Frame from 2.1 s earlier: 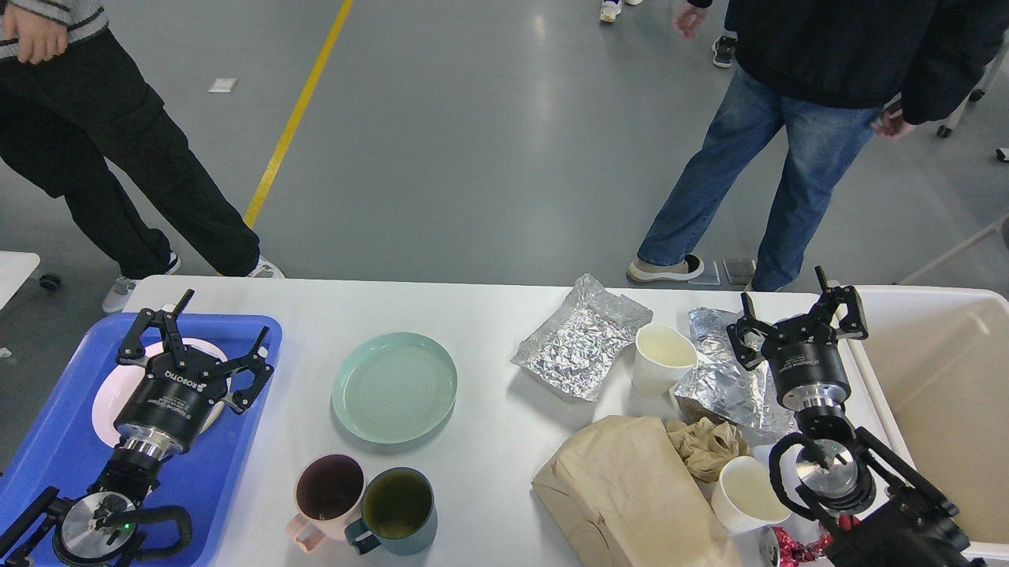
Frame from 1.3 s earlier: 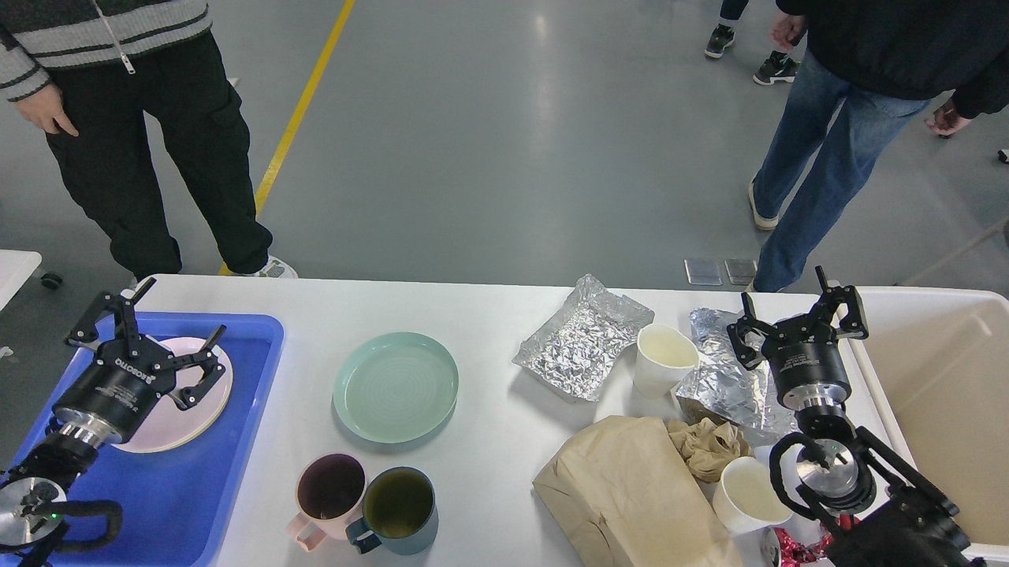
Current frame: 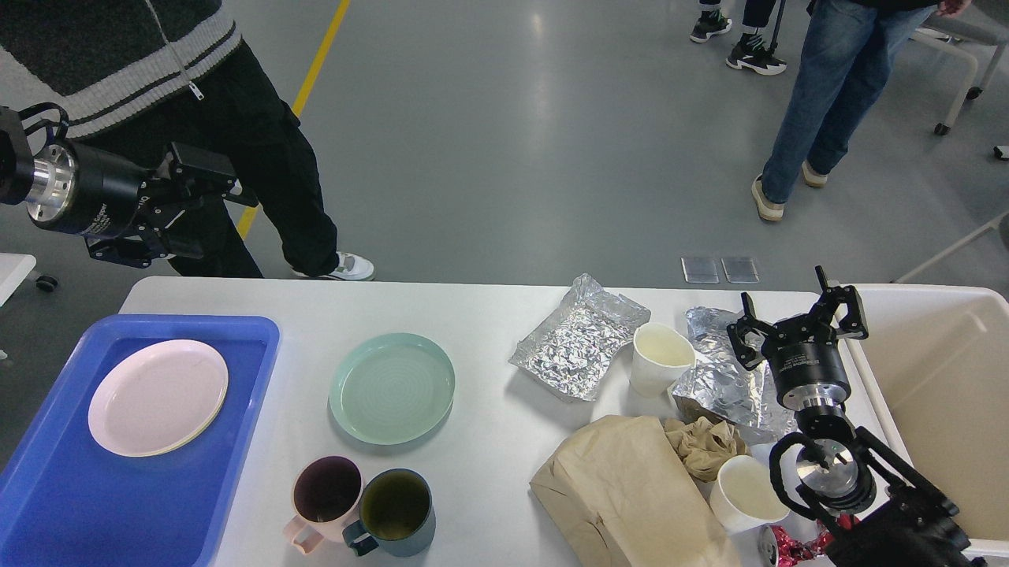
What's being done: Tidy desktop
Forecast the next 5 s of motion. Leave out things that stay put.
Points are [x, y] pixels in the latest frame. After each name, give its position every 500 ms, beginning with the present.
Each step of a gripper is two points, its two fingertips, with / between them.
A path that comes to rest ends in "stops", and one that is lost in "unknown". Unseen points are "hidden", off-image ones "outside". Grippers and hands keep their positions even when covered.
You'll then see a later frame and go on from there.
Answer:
pink mug: [328, 499] [328, 499] [328, 499] [328, 499] [328, 499] [328, 499] [328, 499] [328, 499] [328, 500] [322, 499] [289, 465]
robot's left gripper: [255, 207]/[199, 249] [331, 242]/[251, 243] [355, 310]/[248, 310] [351, 325]/[246, 327] [294, 421]/[207, 427] [292, 477]/[221, 471] [322, 476]/[256, 472] [332, 489]/[280, 485] [322, 499]/[305, 497] [314, 499]/[314, 499] [249, 464]/[249, 464]

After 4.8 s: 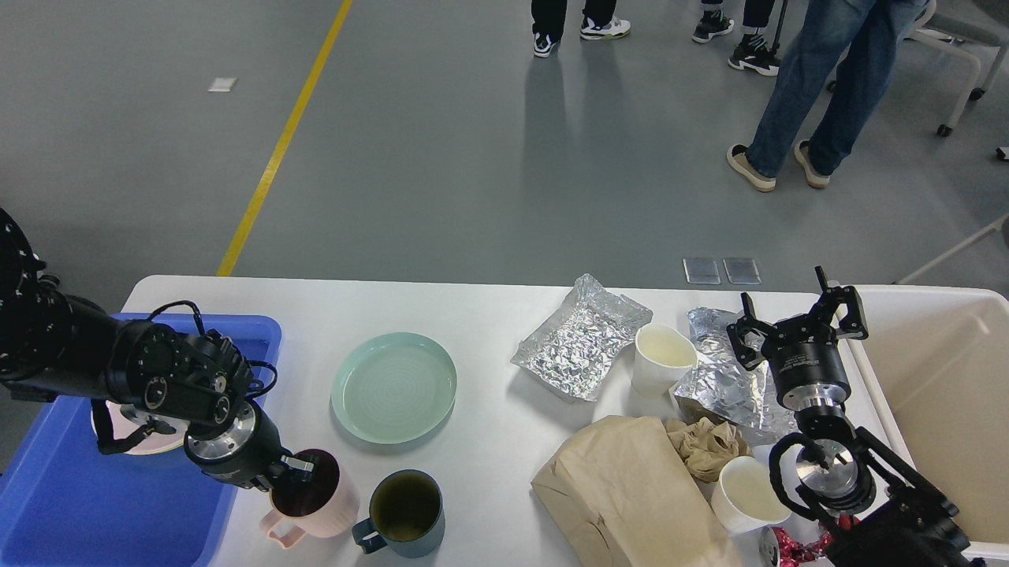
pink mug: [311, 496] [259, 424] [231, 385] [116, 408] [38, 457] [17, 483] [26, 495] [40, 482] stops
robot's left gripper: [286, 494]/[286, 494] [231, 414]/[231, 414] [215, 386]/[215, 386] [91, 417]/[91, 417] outside outside outside [13, 473]/outside [30, 481]/outside outside [188, 258]/[93, 270]

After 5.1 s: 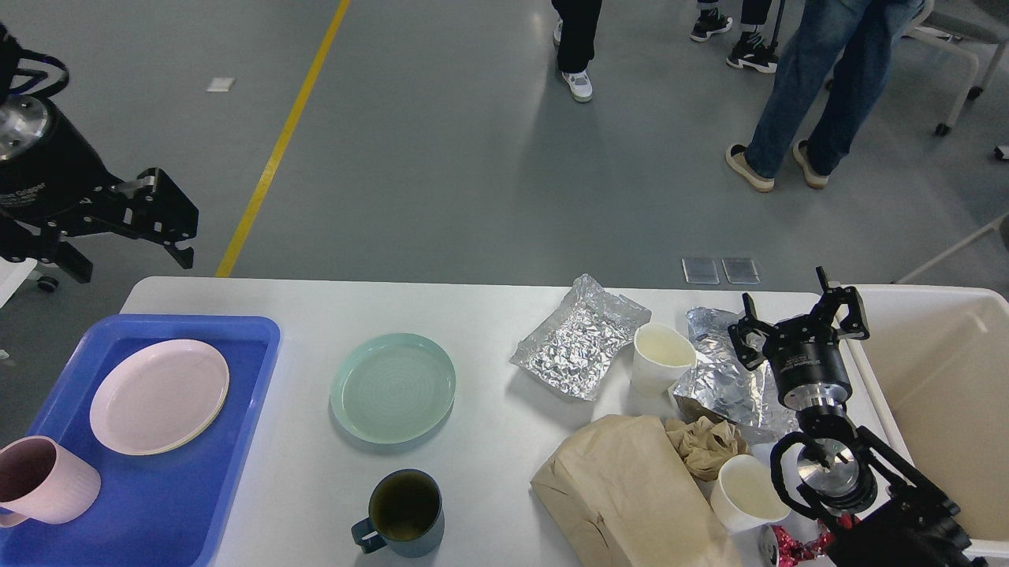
dark teal mug: [404, 513] [404, 513] [404, 513] [404, 513] [404, 513] [404, 513] [403, 513] [392, 503] [346, 419] [338, 372] [232, 384]
robot's left gripper: [216, 256]/[121, 265] [320, 312]/[216, 321] [352, 369]/[253, 375] [389, 469]/[317, 461] [398, 494]/[335, 484] [400, 505]/[355, 496] [382, 511]/[382, 511] [374, 502]/[374, 502] [316, 424]/[316, 424] [320, 373]/[320, 373] [201, 388]/[201, 388]

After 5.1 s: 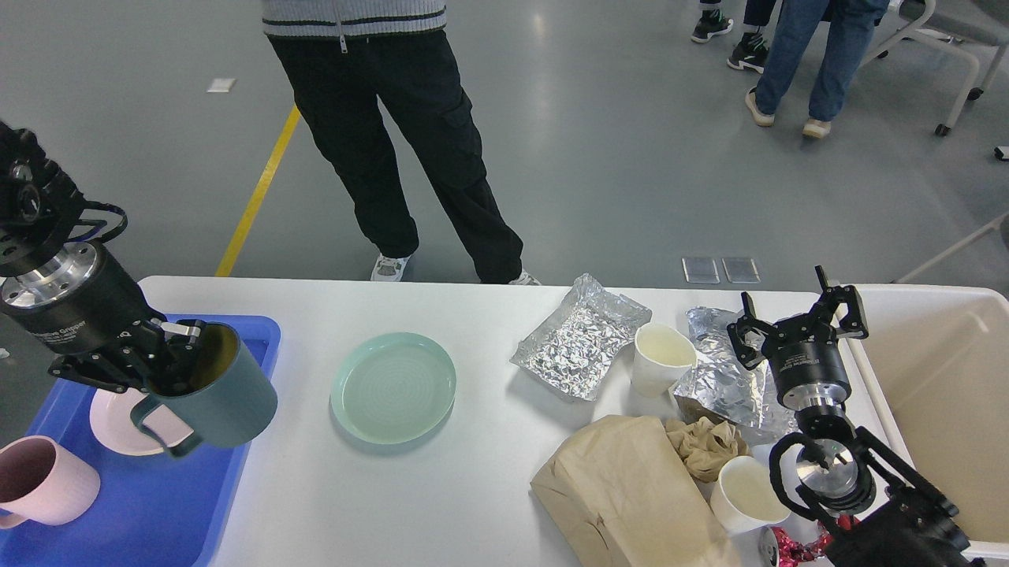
dark teal mug: [211, 387] [146, 442] [127, 472] [141, 479] [155, 486] [162, 480] stops
robot's left gripper: [184, 401]/[184, 401] [127, 482]/[126, 483] [104, 490]/[102, 491] [114, 504]/[113, 504] [147, 494]/[92, 516] [168, 478]/[99, 505] [141, 451]/[68, 482] [163, 377]/[81, 403] [237, 234]/[136, 249] [251, 253]/[154, 273] [329, 337]/[265, 360]

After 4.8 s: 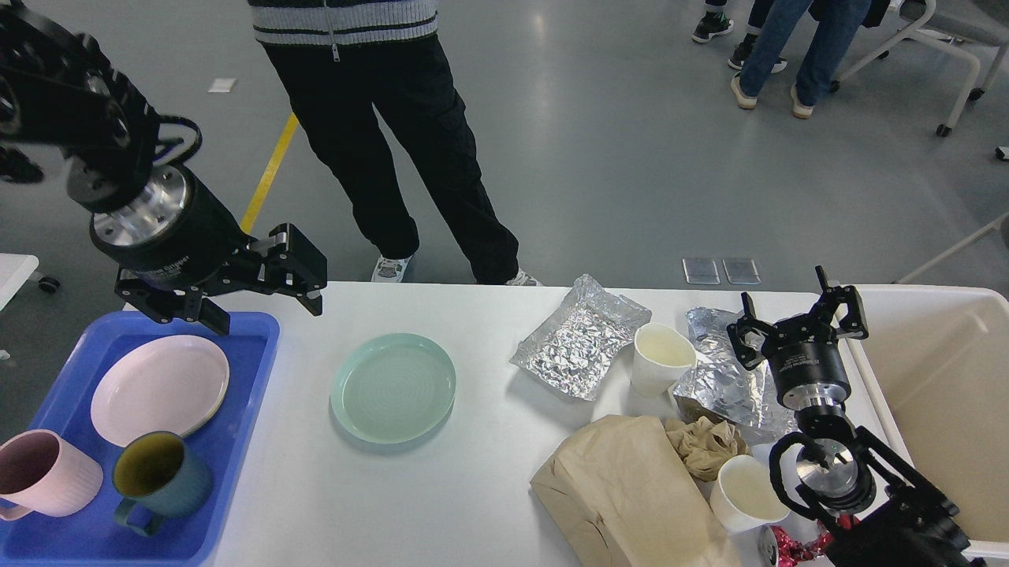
light green plate: [394, 387] [394, 387] [394, 387] [394, 387] [394, 387] [394, 387] [394, 387] [404, 396] [408, 390] [389, 366] [368, 333]
robot's left gripper: [316, 308]/[236, 324] [347, 343]/[297, 373] [378, 376]/[328, 410] [346, 384]/[302, 420] [364, 390]/[322, 423] [366, 405]/[340, 425] [359, 421]/[346, 431] [358, 434]/[358, 434] [362, 435]/[362, 435] [339, 397]/[339, 397] [292, 350]/[292, 350]

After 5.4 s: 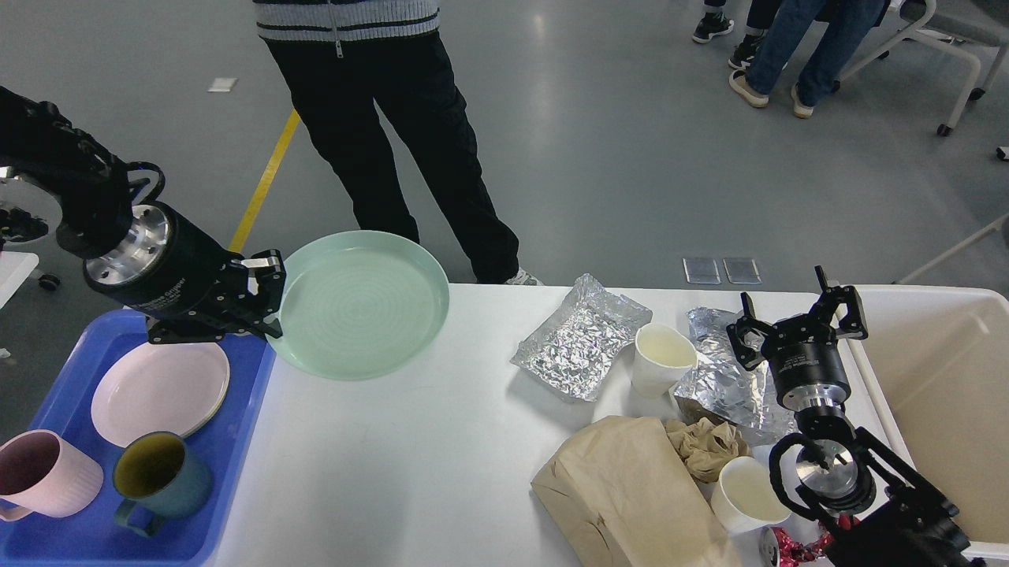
light green plate: [356, 304] [186, 282] [128, 318] [139, 348] [151, 367] [162, 386] stops
robot's left gripper: [260, 321]/[260, 321] [87, 313]/[87, 313] [70, 375]/[70, 375] [101, 410]/[101, 410] [108, 412]/[92, 427] [124, 388]/[79, 429] [118, 303]/[67, 352] [181, 172]/[176, 237] [210, 150]/[268, 196] [201, 228]/[269, 263] [182, 224]/[253, 260]

